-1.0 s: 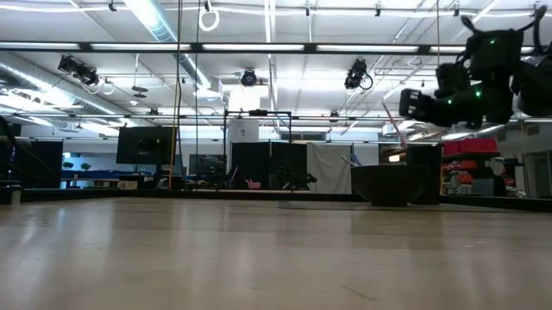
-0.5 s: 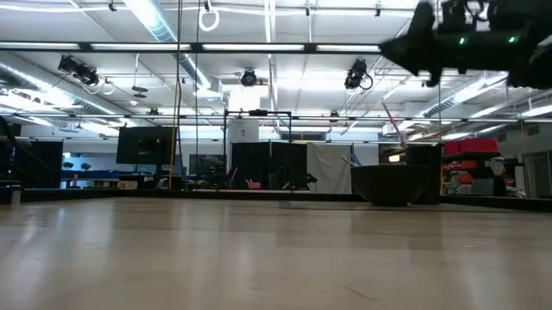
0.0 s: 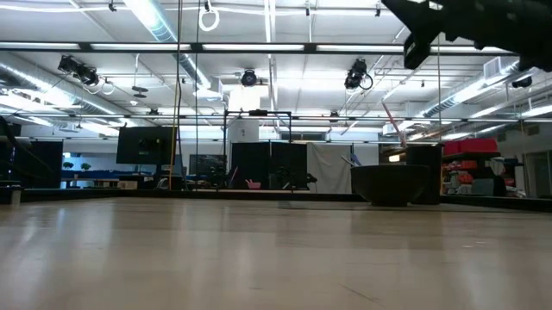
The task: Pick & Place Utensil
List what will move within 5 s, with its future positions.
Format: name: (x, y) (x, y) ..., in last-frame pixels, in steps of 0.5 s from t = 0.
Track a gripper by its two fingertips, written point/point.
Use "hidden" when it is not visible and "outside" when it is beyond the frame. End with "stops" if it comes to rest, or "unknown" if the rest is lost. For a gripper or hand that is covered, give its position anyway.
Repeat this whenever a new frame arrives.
robot's left gripper: outside outside outside outside (135, 61)/(118, 40) (268, 53)/(262, 37) (191, 86)/(188, 76) (159, 73)/(158, 64) (148, 80)/(140, 71) (148, 87)/(140, 72) (148, 87)/(140, 72)
robot's right gripper: outside outside/(383, 0) (423, 24)/(409, 37) (436, 42)/(422, 52) (429, 72)/(417, 81) stops

